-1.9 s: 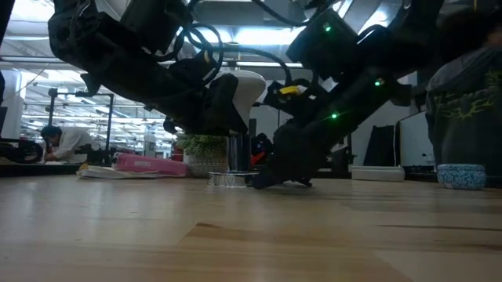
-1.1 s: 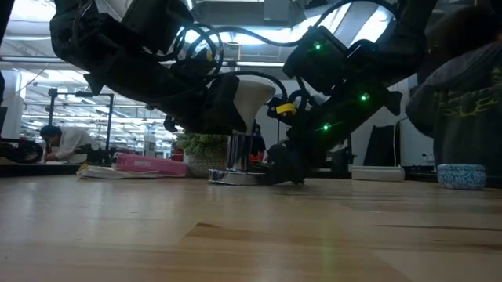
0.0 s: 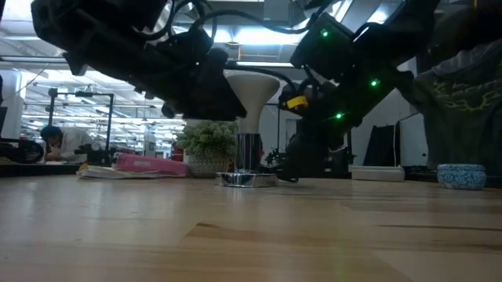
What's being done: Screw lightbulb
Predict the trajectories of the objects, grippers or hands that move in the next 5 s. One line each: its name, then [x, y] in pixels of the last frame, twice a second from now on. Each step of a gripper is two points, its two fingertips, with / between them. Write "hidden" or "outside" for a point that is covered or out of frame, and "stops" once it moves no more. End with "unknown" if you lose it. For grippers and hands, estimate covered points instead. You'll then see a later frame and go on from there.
robot's left gripper: [236, 114]/[245, 111] [221, 93]/[227, 87] [195, 19]/[195, 0] outside [174, 3]/outside outside outside [130, 107]/[135, 100] [159, 130]/[163, 125] [212, 115]/[211, 108] [226, 123]/[227, 119]
robot's right gripper: [286, 169]/[292, 160] [314, 154]/[315, 145] [344, 48]/[337, 55] outside outside/[363, 0] outside outside [342, 58]/[342, 74] [306, 109]/[308, 121] [305, 95]/[303, 107] [306, 96]/[303, 109]

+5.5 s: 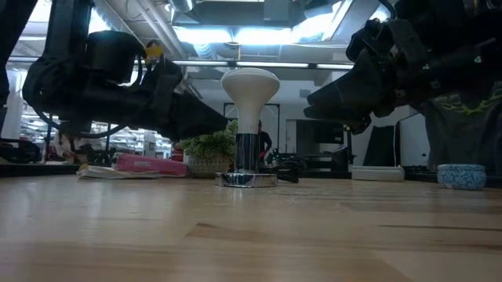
bundled black power cord: [271, 169] [274, 169] [274, 169] [274, 169] [275, 169] [275, 169] [277, 169] [283, 169] [279, 168] [259, 167] [251, 167]
robot's left gripper: [227, 126]/[228, 122] [248, 134]/[253, 129] [258, 121]/[264, 115] [260, 119]/[264, 115] [259, 121]/[263, 117] stops
robot's right gripper: [307, 103]/[305, 115] [307, 103]/[304, 115] [306, 104]/[304, 115] [303, 110]/[309, 117] [290, 135]/[297, 139] [292, 164]/[301, 166] [301, 187]/[309, 189] [312, 195]/[319, 200] [306, 176]/[312, 183] [302, 106]/[312, 107] [281, 138]/[289, 139]

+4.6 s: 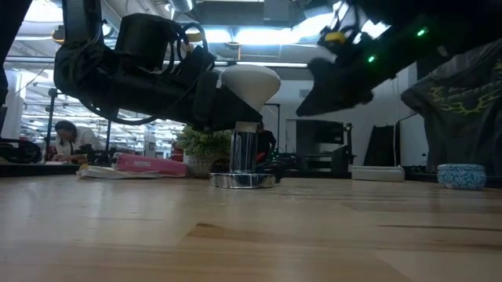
bundled black power cord: [254, 167] [250, 167] [250, 167] [251, 166] [255, 164] [276, 163] [288, 157] [288, 151] [286, 148] [291, 172] [290, 171]
robot's right gripper: [298, 115]/[307, 115] [278, 143]/[286, 144] [278, 184]/[286, 184] [278, 187]/[285, 188] [286, 195]/[288, 195] [309, 191]/[312, 192] [325, 189]/[328, 192] [307, 161]/[310, 166] [305, 160]/[312, 168] [304, 140]/[315, 151] [313, 140]/[322, 140]

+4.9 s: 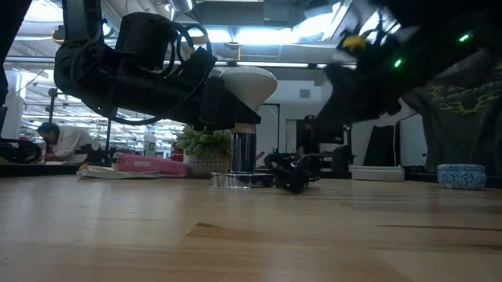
bundled black power cord: [291, 172] [287, 170] [234, 169] [225, 158] [234, 172] [231, 175] [196, 173] [188, 172] [215, 173] stops
robot's right gripper: [316, 126]/[325, 127] [310, 187]/[319, 185] [284, 182]/[293, 187] [261, 140]/[270, 145] [283, 115]/[293, 115] [270, 186]/[280, 186] [202, 180]/[213, 182] [216, 161]/[225, 160] [248, 136]/[256, 134] [269, 152]/[276, 146] [273, 166]/[281, 162]

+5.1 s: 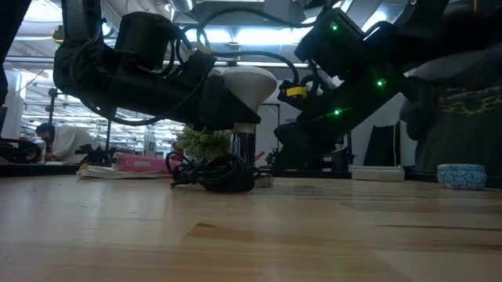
white light bulb: [247, 96] [247, 96] [248, 95] [247, 96] [247, 96] [247, 96] [247, 96] [248, 96] [249, 95] [251, 95] [267, 91]
chrome lamp base with socket: [242, 164] [242, 164] [242, 164] [242, 164] [242, 164] [242, 164] [242, 164] [242, 164] [243, 164] [245, 164] [259, 161]
bundled black power cord: [215, 173] [215, 173] [210, 173] [203, 173] [201, 172] [201, 172] [201, 172] [197, 172] [192, 172] [188, 172] [201, 172]
robot's left gripper: [253, 124]/[259, 122] [253, 124]/[259, 122] [254, 124]/[259, 122] [253, 124]/[259, 122] [253, 124]/[259, 122] [253, 124]/[259, 122] [253, 124]/[259, 122] [254, 124]/[259, 122] [253, 125]/[259, 123] [254, 124]/[260, 121] [274, 118]/[281, 115]
robot's right gripper: [274, 169]/[281, 165] [265, 173]/[273, 170] [264, 180]/[272, 176] [259, 179]/[268, 179] [273, 114]/[282, 112] [275, 141]/[283, 138] [270, 177]/[277, 173] [267, 186]/[275, 183] [253, 177]/[261, 177] [264, 132]/[272, 132] [317, 89]/[322, 87]

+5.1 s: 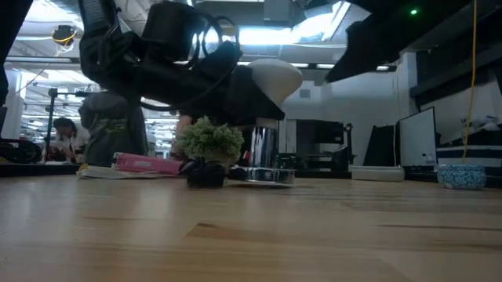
white light bulb: [271, 90] [276, 81] [276, 81] [285, 86] [289, 90] [289, 92] [284, 91] stops
chrome lamp base with socket: [263, 160] [272, 150] [272, 150] [282, 156] [283, 161] [280, 165] [269, 163] stops
bundled black power cord: [205, 172] [216, 172] [216, 172] [224, 172] [225, 173] [222, 173] [211, 172] [209, 172] [209, 172] [210, 172] [215, 172]
robot's left gripper: [276, 117]/[283, 114] [282, 108]/[290, 104] [282, 109]/[290, 105] [292, 112]/[300, 108] [295, 128]/[304, 125] [295, 130]/[303, 128] [293, 130]/[301, 129] [293, 130]/[301, 128] [293, 130]/[301, 128] [293, 130]/[301, 128] [289, 131]/[302, 129]
robot's right gripper: [327, 81]/[333, 79] [355, 90]/[362, 86] [361, 125]/[370, 129] [332, 134]/[341, 138] [311, 161]/[319, 164] [302, 177]/[310, 180] [300, 180]/[307, 185] [304, 161]/[313, 165] [298, 167]/[306, 171] [296, 169]/[304, 174] [296, 141]/[303, 146]

